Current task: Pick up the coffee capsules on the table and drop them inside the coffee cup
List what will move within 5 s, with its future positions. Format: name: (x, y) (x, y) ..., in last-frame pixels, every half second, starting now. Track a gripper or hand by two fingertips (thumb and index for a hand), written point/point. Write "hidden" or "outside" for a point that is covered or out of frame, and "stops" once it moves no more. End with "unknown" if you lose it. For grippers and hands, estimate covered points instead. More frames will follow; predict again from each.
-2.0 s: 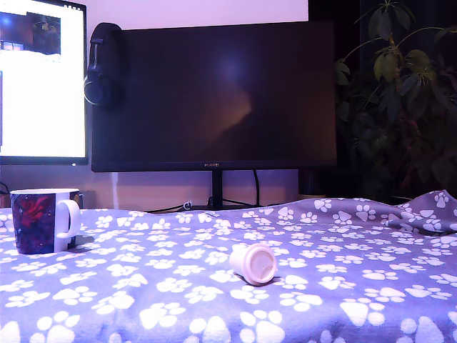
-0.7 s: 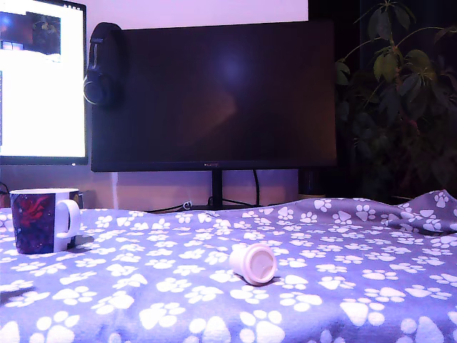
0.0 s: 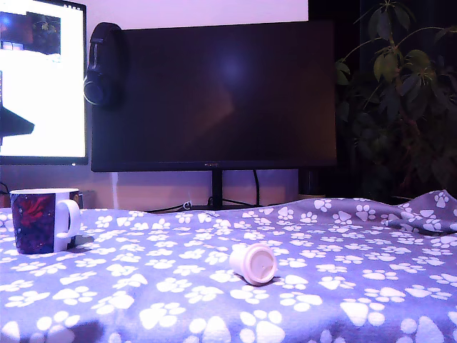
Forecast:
gripper: (22, 125)/(22, 124) (30, 138)/(34, 128) (54, 136)/(73, 110) (102, 151)/(125, 133) (129, 192)/(156, 183) (174, 210)/(206, 205) (218, 241)/(254, 241) (235, 254)/(273, 256) (240, 267)/(277, 269) (244, 269)/(267, 271) (245, 272)/(269, 273)

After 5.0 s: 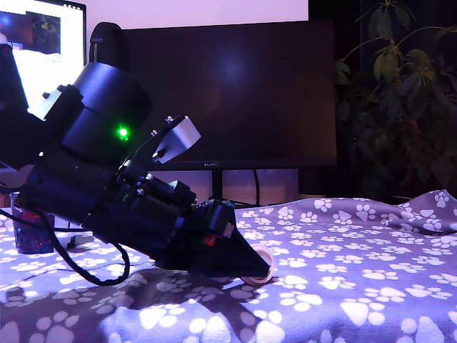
pale pink coffee capsule: (251, 264) (223, 211) (168, 168) (97, 149) (33, 145) (13, 147) (19, 151) (28, 164) (38, 176) (36, 178) hidden
gripper: (245, 272)/(269, 273) (219, 221)/(240, 217) (157, 174)/(176, 168) (83, 156)/(103, 151) (16, 152)/(40, 149) outside/(22, 151) (16, 155)/(40, 150) (34, 171)/(57, 166) (25, 184)/(50, 179) (20, 187)/(53, 180) (33, 183)/(54, 178)

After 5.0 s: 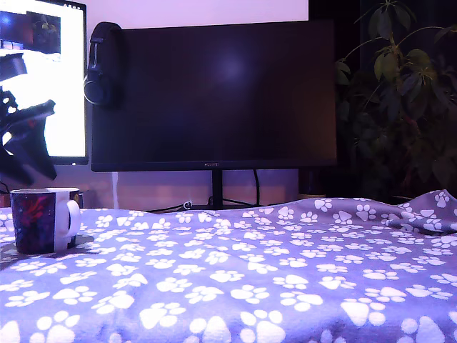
blue coffee capsule: hidden (193, 182) (176, 222) (165, 249) stops
human hand: outside (167, 179)/(199, 202) (156, 208)/(192, 225) outside outside outside outside outside outside outside outside
gripper: (33, 183)/(54, 178) (41, 153)/(41, 153) (55, 150)/(56, 150) (60, 163)/(60, 163) (92, 90)/(92, 90) (93, 103)/(93, 103) (68, 156)/(68, 156) (62, 173)/(62, 173) (60, 174)/(75, 166) (60, 173)/(85, 161) (87, 191)/(114, 184)

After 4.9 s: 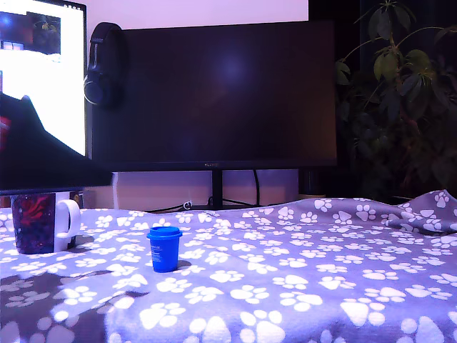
blue coffee capsule: (165, 249) (165, 249) (165, 249) (165, 249) (165, 249) (164, 249) (161, 249) (154, 218) (122, 172) (57, 157) (14, 160)
gripper: (83, 184)/(109, 176) (100, 222)/(129, 221) (122, 244)/(152, 244) (143, 247)/(173, 248) (153, 258)/(183, 258) (162, 262)/(185, 264) (167, 263)/(178, 264) (162, 230)/(173, 230) (124, 185)/(136, 184) (58, 172)/(72, 170) (12, 173)/(28, 172)

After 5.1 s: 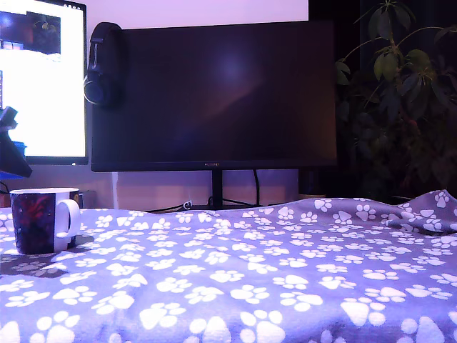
blue coffee capsule: (11, 160) (12, 156) (26, 159) (42, 164) (41, 171) (40, 172) hidden hidden hidden hidden hidden
gripper: (11, 173)/(27, 172) (14, 168)/(29, 167) (35, 151)/(49, 150) (46, 176)/(60, 174) (38, 186)/(53, 184) (35, 187)/(53, 184) (27, 188)/(61, 183) (40, 186)/(56, 183) (50, 125)/(50, 125) (28, 99)/(28, 99) outside

